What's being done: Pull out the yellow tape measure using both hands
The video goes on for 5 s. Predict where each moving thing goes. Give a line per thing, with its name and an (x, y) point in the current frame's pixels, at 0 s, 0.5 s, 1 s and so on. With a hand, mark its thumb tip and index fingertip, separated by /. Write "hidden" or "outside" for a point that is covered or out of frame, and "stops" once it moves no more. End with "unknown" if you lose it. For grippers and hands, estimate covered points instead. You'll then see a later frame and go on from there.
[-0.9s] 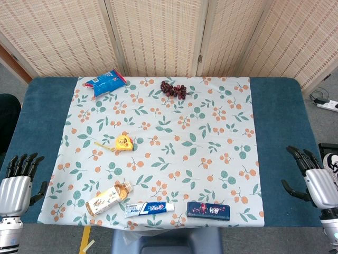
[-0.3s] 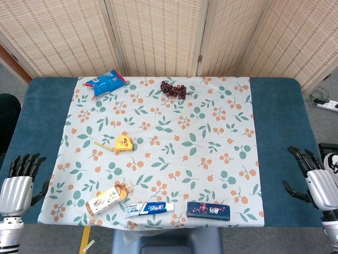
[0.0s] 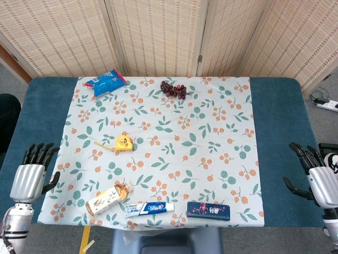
yellow tape measure: (124, 143) (124, 143) (124, 143) (124, 143) (124, 143) (127, 142) (138, 140) (156, 140) (164, 141) (167, 143) (168, 144)
left robot hand: (58, 173)/(59, 149) (95, 159)/(99, 131) (113, 155)/(118, 128) (119, 152)/(123, 130) (122, 151)/(125, 132) (125, 149)/(127, 132) (137, 149)/(139, 130) (155, 150)/(157, 130) (163, 151)/(165, 131) (166, 153)/(168, 132) (167, 154)/(169, 133)
right robot hand: (285, 178)/(290, 144) (286, 176)/(290, 143) (288, 177)/(294, 144) (289, 177)/(296, 144) (291, 177)/(298, 145) (288, 176)/(293, 144) (259, 170)/(259, 139) (208, 160)/(205, 129) (185, 154)/(180, 125) (179, 154)/(174, 125) (177, 152)/(172, 123)

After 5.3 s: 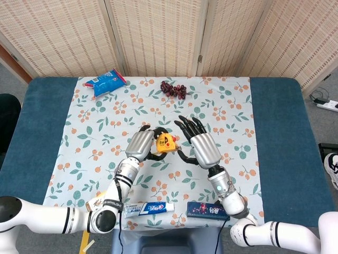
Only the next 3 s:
yellow tape measure: (166, 143) (166, 142) (164, 141) (159, 141) (145, 141) (129, 141) (121, 140)
left robot hand: (166, 153)/(168, 133) (165, 153)/(167, 132) (164, 152)/(165, 131) (159, 151)/(161, 131) (145, 151)/(147, 132) (129, 151)/(131, 133) (121, 149)/(123, 131)
right robot hand: (178, 151)/(175, 122) (179, 146)/(175, 128) (180, 144)/(176, 137) (183, 142)/(180, 141) (195, 141)/(193, 140) (219, 138)/(217, 137) (239, 134)/(236, 133)

